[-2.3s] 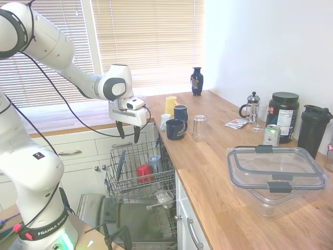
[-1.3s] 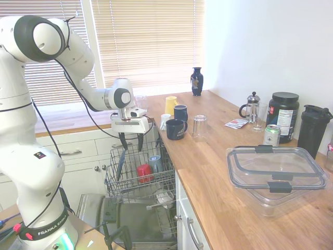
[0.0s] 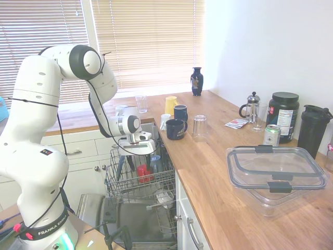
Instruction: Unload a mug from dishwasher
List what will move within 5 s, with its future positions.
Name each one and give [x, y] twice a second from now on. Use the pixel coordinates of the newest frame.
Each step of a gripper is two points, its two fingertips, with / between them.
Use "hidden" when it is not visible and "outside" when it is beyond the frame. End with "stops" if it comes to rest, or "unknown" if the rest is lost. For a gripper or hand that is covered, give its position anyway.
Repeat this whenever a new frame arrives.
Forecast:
red mug: [145, 173] [145, 173] [145, 173] [144, 173] [143, 173] [143, 173] [143, 173] [143, 173] [143, 172] [144, 167] [146, 162]
gripper: [149, 169]/[135, 169] [152, 167]/[139, 169] [153, 172]/[139, 174] [151, 175]/[137, 177] [149, 178]/[135, 181] [150, 177]/[137, 180] [149, 178]/[138, 180] [145, 179]/[143, 180] [145, 178]/[143, 178] [147, 173]/[146, 173] [151, 167]/[149, 167]

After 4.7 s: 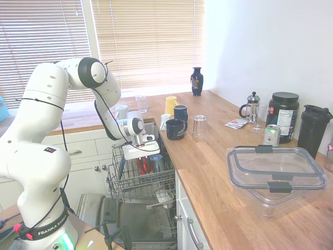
red mug: [145, 165] [147, 159] [149, 154] [152, 149] [154, 146] [153, 144] [152, 141] [156, 138] [161, 134] [173, 145] [184, 145]
gripper: [148, 171]/[146, 171] [151, 164]/[150, 165] [150, 159]/[149, 160] [154, 154]/[153, 154] [151, 152]/[149, 152] [148, 150]/[147, 150] [148, 148]/[147, 148] [150, 141]/[148, 141] [158, 141]/[156, 141] [167, 150]/[166, 150] [177, 153]/[176, 152]

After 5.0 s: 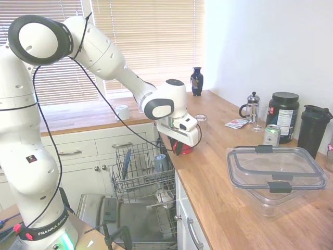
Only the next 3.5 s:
red mug: [184, 145] [188, 144] [191, 143] stops
gripper: [177, 153]/[176, 152] [182, 152]/[181, 151] [184, 151]/[183, 150] [184, 151]/[183, 150] [185, 151]/[180, 149] [187, 152]/[178, 147] [190, 157]/[177, 150] [185, 155]/[171, 148]

